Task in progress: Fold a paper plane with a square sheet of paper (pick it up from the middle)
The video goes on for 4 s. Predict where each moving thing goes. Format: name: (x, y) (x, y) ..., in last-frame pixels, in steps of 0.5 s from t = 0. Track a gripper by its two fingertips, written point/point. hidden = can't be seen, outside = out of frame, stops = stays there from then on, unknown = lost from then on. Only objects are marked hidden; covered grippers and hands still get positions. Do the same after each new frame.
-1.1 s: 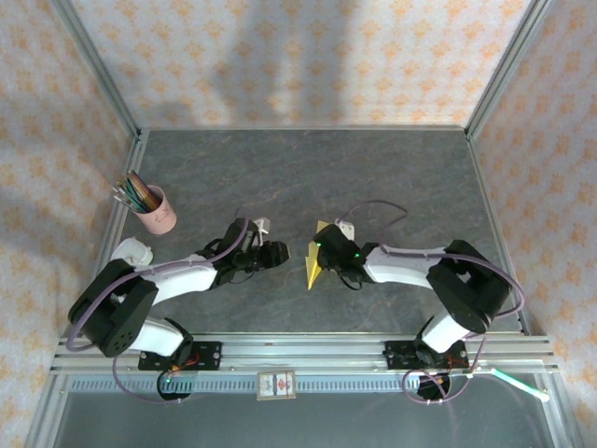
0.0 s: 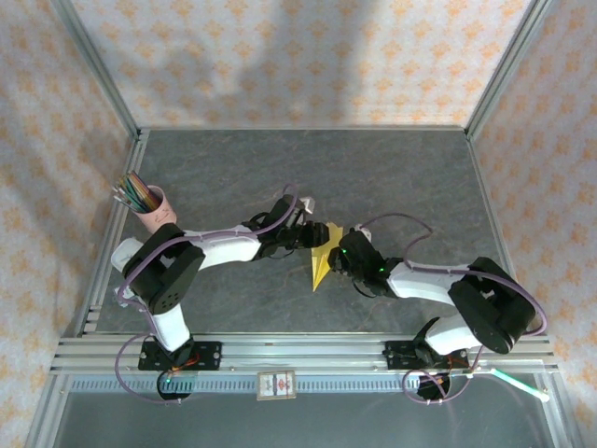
yellow paper plane: (324, 251) (324, 252) (313, 246) (294, 236) (296, 237) (298, 238) (294, 234) stops
robot's left gripper: (318, 236)/(328, 235) (325, 234)/(334, 234) (319, 230)/(320, 230) (294, 217)/(297, 217) (290, 227)/(297, 227) (287, 225)/(301, 227) (282, 220)/(299, 221) (266, 194)/(290, 193) (164, 197)/(198, 183)
robot's right gripper: (333, 256)/(339, 258) (333, 255)/(339, 257) (335, 248)/(346, 251) (338, 246)/(349, 248) (338, 248)/(349, 251) (340, 246)/(351, 248) (340, 240)/(352, 242) (353, 203)/(375, 208) (409, 195)/(440, 209)

